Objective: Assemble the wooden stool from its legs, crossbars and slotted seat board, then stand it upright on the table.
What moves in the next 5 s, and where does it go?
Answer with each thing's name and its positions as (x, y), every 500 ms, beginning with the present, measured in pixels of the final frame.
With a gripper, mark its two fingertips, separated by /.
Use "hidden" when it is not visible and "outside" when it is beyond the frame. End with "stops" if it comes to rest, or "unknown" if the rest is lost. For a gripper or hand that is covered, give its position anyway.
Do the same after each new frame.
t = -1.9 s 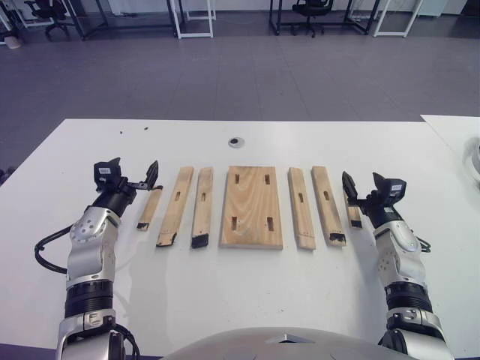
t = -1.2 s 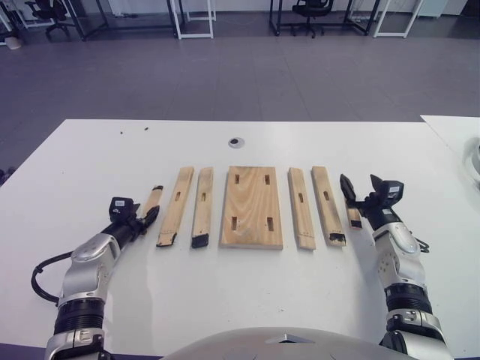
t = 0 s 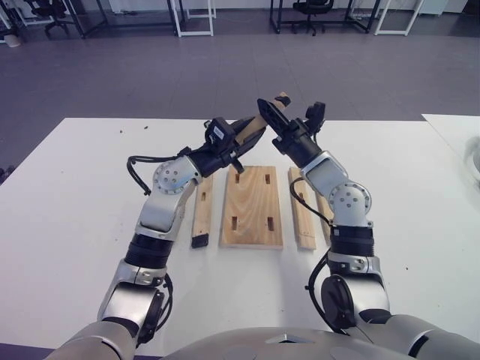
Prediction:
short wooden crossbar: (260, 121) (275, 136) (323, 176) (314, 180) (311, 180) (310, 181) (304, 159) (279, 150) (260, 161) (225, 177) (218, 181)
slotted wooden leg: (301, 208) (301, 208) (303, 208) (306, 207) (307, 206) (307, 207) (295, 184) (261, 171) (240, 173) (196, 185) (185, 188)
left gripper: (256, 117)/(266, 127) (254, 128)/(266, 142) (217, 133)/(238, 146) (195, 135)/(217, 145) (183, 137)/(206, 144) (183, 138)/(206, 145) (212, 149)/(233, 148) (236, 140)/(248, 137) (224, 147)/(234, 143) (180, 163)/(191, 158) (170, 165)/(181, 161)
right gripper: (258, 98)/(271, 102) (280, 115)/(291, 117) (326, 161)/(336, 163) (312, 166)/(323, 165) (301, 181)/(315, 179) (298, 200)/(314, 196) (288, 186)/(305, 179) (259, 178)/(274, 166) (247, 187)/(262, 170) (275, 219)/(288, 202) (272, 236)/(284, 217)

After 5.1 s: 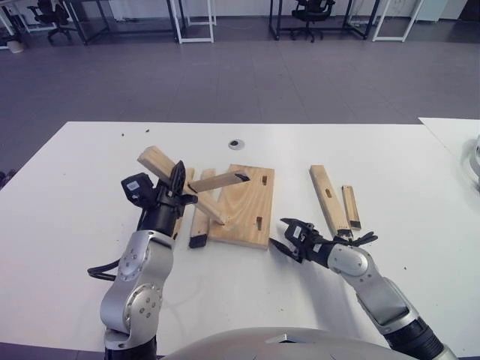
slotted wooden seat board: (245, 205) (260, 208) (264, 207) (270, 211) (270, 211) (270, 211) (270, 211) (270, 211) (270, 211) (278, 200) (279, 200)
short wooden crossbar: (218, 181) (256, 197) (267, 200) (279, 208) (279, 208) (279, 208) (279, 208) (279, 208) (279, 208) (303, 193) (305, 192)
slotted wooden leg: (185, 187) (216, 184) (227, 191) (235, 201) (235, 201) (235, 201) (235, 201) (235, 201) (235, 201) (265, 194) (268, 196)
slotted wooden leg: (203, 208) (201, 208) (200, 207) (200, 207) (200, 207) (217, 181) (255, 133) (301, 163) (348, 214) (348, 179) (342, 184)
left gripper: (170, 165)/(181, 160) (210, 165)/(227, 165) (195, 98)/(214, 96) (170, 73)/(186, 68) (187, 187)/(206, 190) (201, 192)/(218, 196) (230, 145)/(247, 157) (220, 166)/(240, 186) (199, 205)/(223, 232) (227, 190)/(253, 216) (233, 176)/(263, 202)
right gripper: (269, 238)/(281, 219) (281, 228)/(293, 211) (301, 192)/(318, 179) (317, 176)/(337, 166) (316, 183)/(334, 173) (304, 171)/(322, 165) (286, 96)/(299, 97) (326, 127)/(337, 130) (381, 187)/(391, 191) (363, 146)/(377, 148) (349, 156)/(367, 158)

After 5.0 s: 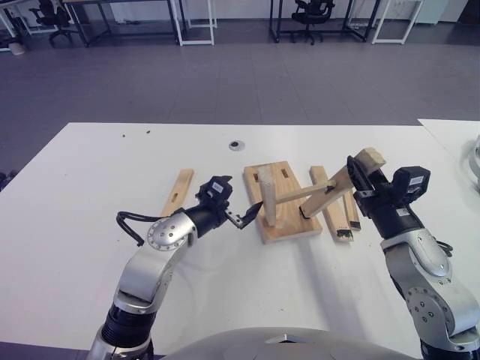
slotted wooden seat board: (279, 200) (274, 198) (269, 195) (268, 196) (248, 226) (258, 223) (260, 224) (263, 222) stops
short wooden crossbar: (305, 192) (293, 190) (281, 188) (277, 190) (224, 220) (221, 183) (223, 175) (247, 163) (259, 157) stops
slotted wooden leg: (268, 196) (256, 191) (245, 185) (240, 185) (191, 196) (224, 159) (235, 151) (230, 153) stops
slotted wooden leg: (342, 184) (331, 182) (320, 181) (317, 183) (262, 236) (212, 202) (201, 193) (260, 164) (289, 150) stops
short wooden crossbar: (352, 207) hidden hidden (352, 207) (352, 207) (352, 207) (352, 207) (352, 207) (352, 207) (332, 163) (300, 90)
left gripper: (233, 176)/(263, 202) (213, 180)/(245, 201) (193, 183)/(227, 200) (209, 203)/(232, 232) (181, 227)/(197, 262) (192, 177)/(211, 205) (196, 189)/(211, 223) (198, 190)/(217, 219) (197, 186)/(220, 210) (220, 138)/(239, 153) (260, 62)/(272, 62)
right gripper: (349, 156)/(367, 158) (319, 177)/(345, 167) (289, 199)/(324, 176) (295, 175)/(319, 155) (287, 186)/(307, 160) (303, 219)/(314, 185) (296, 206)/(308, 176) (329, 193)/(359, 181) (346, 198)/(372, 197) (326, 165)/(344, 160) (293, 101)/(312, 87)

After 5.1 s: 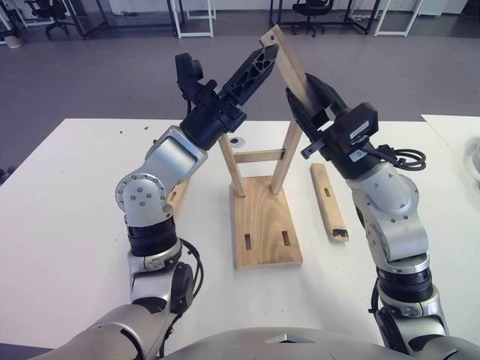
short wooden crossbar: (293, 75) (271, 89) (263, 91) (171, 144) (148, 168) (149, 182) (146, 184) (149, 183) (149, 185) (103, 141) (184, 87)
slotted wooden leg: (172, 205) (172, 205) (172, 205) (172, 205) (168, 207) (163, 209) (157, 211) (159, 209) (162, 201) (133, 156) (221, 105)
left gripper: (268, 47)/(278, 44) (270, 83)/(279, 80) (250, 69)/(259, 67) (159, 129)/(167, 126) (138, 156)/(146, 153) (138, 171)/(147, 168) (139, 175)/(147, 172) (145, 208)/(162, 211) (146, 212)/(164, 218) (120, 174)/(142, 175) (188, 129)/(214, 140)
right gripper: (287, 88)/(305, 73) (267, 105)/(282, 85) (258, 116)/(278, 94) (285, 159)/(304, 143) (290, 174)/(308, 160) (286, 181)/(303, 166) (283, 182)/(299, 167) (281, 178)/(297, 164) (279, 181)/(295, 166) (306, 131)/(328, 123) (280, 42)/(298, 43)

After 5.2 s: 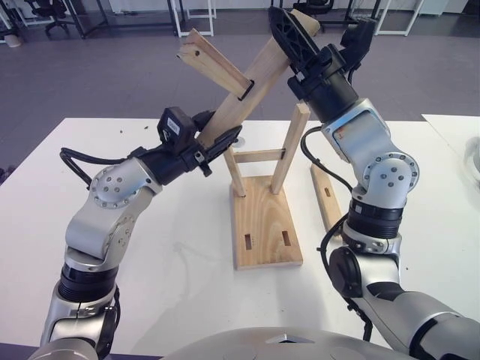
slotted wooden seat board: (265, 220) (265, 220) (265, 220) (265, 220) (272, 219) (282, 212) (286, 206) stops
short wooden crossbar: (259, 157) (259, 157) (259, 157) (259, 157) (263, 156) (273, 150) (277, 146) stops
slotted wooden leg: (227, 155) (227, 155) (227, 155) (227, 155) (233, 155) (245, 151) (250, 146) stops
slotted wooden leg: (289, 150) (289, 150) (289, 150) (289, 150) (291, 147) (299, 142) (304, 138) stops
short wooden crossbar: (216, 66) (273, 162) (311, 195) (313, 201) (313, 199) (306, 197) (303, 195) stops
slotted wooden leg: (257, 85) (297, 174) (334, 207) (337, 212) (346, 201) (346, 190) (343, 185) stops
slotted wooden leg: (329, 202) (329, 202) (329, 202) (329, 202) (329, 202) (329, 202) (329, 202) (328, 201) (340, 165) (370, 77) (282, 33)
left gripper: (215, 111)/(242, 126) (233, 160)/(253, 183) (221, 184)/(242, 206) (215, 183)/(238, 204) (213, 182)/(236, 202) (214, 180)/(237, 199) (213, 177)/(237, 196) (213, 173)/(237, 192) (213, 131)/(235, 143) (212, 34)/(228, 30) (203, 3)/(224, 1)
right gripper: (270, 7)/(287, 11) (312, 131)/(324, 135) (352, 172)/(363, 177) (354, 178)/(365, 182) (354, 166)/(368, 169) (344, 158)/(359, 158) (402, 94)/(418, 99) (385, 133)/(402, 132) (336, 184)/(356, 176) (362, 110)/(388, 104) (292, 74)/(318, 45)

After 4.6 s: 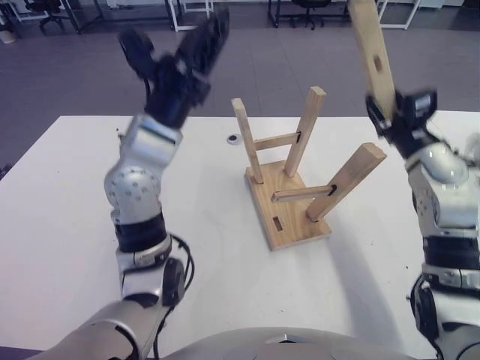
slotted wooden seat board: (285, 204) (285, 204) (285, 204) (283, 204) (273, 203) (260, 200) (260, 200) (261, 201) (264, 199) (270, 197) (274, 198)
short wooden crossbar: (277, 142) (277, 142) (277, 142) (276, 142) (271, 142) (267, 140) (268, 141) (270, 141) (274, 139) stops
slotted wooden leg: (247, 142) (249, 143) (249, 143) (248, 143) (243, 140) (240, 134) (241, 134) (243, 135) (246, 133) stops
slotted wooden leg: (305, 133) (305, 134) (305, 134) (305, 135) (300, 138) (295, 140) (296, 140) (298, 141) (302, 140) (306, 136) (305, 136)
short wooden crossbar: (303, 194) (303, 194) (303, 194) (301, 194) (280, 191) (252, 185) (254, 185) (255, 186) (260, 185) (270, 185) (279, 188)
slotted wooden leg: (345, 183) (345, 183) (345, 183) (342, 184) (321, 186) (291, 188) (293, 189) (295, 189) (299, 187) (312, 185) (321, 184)
slotted wooden leg: (376, 60) (259, 26) (266, 16) (170, 70) (204, 192) (201, 180) (213, 178) (220, 176) (225, 174) (235, 175) (242, 180)
left gripper: (212, 15)/(227, 7) (201, 0)/(223, 0) (203, 0)/(223, 0) (122, 34)/(136, 33) (182, 168)/(192, 164) (183, 157)/(194, 152) (198, 152)/(212, 148) (208, 149)/(223, 147) (209, 144)/(228, 142) (207, 109)/(234, 111) (215, 91)/(244, 103)
right gripper: (367, 95)/(395, 90) (273, 68)/(299, 34) (276, 61)/(306, 29) (360, 68)/(400, 44) (306, 218)/(322, 198) (292, 199)/(310, 182) (341, 105)/(367, 105) (304, 113)/(325, 102) (239, 168)/(250, 137) (274, 127)/(292, 102) (315, 98)/(343, 84)

